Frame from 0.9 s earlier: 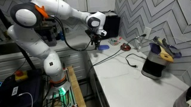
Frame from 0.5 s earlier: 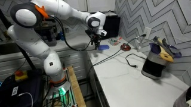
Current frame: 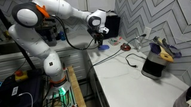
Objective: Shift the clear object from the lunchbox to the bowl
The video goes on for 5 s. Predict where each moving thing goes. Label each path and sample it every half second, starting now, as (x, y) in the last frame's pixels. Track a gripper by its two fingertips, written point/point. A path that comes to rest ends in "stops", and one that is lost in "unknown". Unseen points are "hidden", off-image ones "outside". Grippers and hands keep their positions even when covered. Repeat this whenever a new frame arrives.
clear lunchbox with red clips: (114, 42) (114, 42) (114, 42) (114, 42) (114, 42) (114, 42) (113, 41) (112, 40) (111, 40) (110, 40) (109, 40)
small clear object: (115, 42) (115, 42) (115, 42) (115, 42) (115, 42) (115, 42) (114, 41) (113, 41) (112, 40) (111, 40) (110, 41)
gripper: (99, 48)/(96, 44) (111, 41)/(107, 38) (112, 42)/(107, 39) (114, 40)/(110, 37) (115, 41)/(113, 39) (115, 42)/(113, 40) (114, 42)/(113, 42) (114, 39)/(112, 38) (113, 39)/(111, 38) (112, 41)/(110, 40) (110, 42)/(110, 41)

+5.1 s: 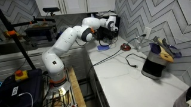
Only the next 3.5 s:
small clear object: (110, 41) (111, 36) (114, 36) (113, 40) (114, 42) (121, 43) (125, 45) (125, 46)
gripper: (110, 42)/(110, 41) (112, 36)/(111, 36) (115, 35)/(115, 35) (114, 40)/(114, 40) (113, 42)/(113, 42) (124, 43)/(124, 43) (126, 43)/(126, 43) (127, 42)/(126, 40)

